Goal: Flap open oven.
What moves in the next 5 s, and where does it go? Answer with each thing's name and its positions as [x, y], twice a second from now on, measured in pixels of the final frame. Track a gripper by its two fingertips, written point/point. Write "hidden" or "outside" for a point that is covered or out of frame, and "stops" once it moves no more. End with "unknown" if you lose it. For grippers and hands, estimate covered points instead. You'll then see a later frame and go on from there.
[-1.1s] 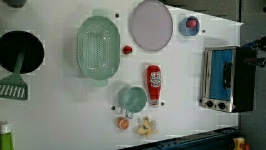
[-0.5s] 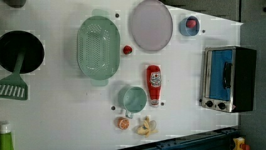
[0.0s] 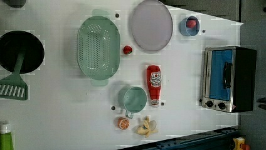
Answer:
blue oven door with black handle: [221, 75] [221, 75] [221, 75] [221, 75] [221, 75] [220, 75] [218, 75] [211, 74] [199, 73] stops
black robot gripper: [259, 106]/[260, 99] [244, 95]/[243, 91] [239, 86]/[239, 84] [235, 82]/[235, 80] [228, 82]/[228, 80] [226, 80]/[226, 78] [219, 78]/[219, 76] [205, 75]/[205, 73] [187, 77]/[187, 75] [185, 77]/[185, 74] [184, 72]/[184, 66]

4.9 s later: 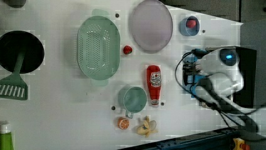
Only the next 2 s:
black robot gripper: [184, 72]/[184, 66] outside outside outside [246, 72]/[244, 69]

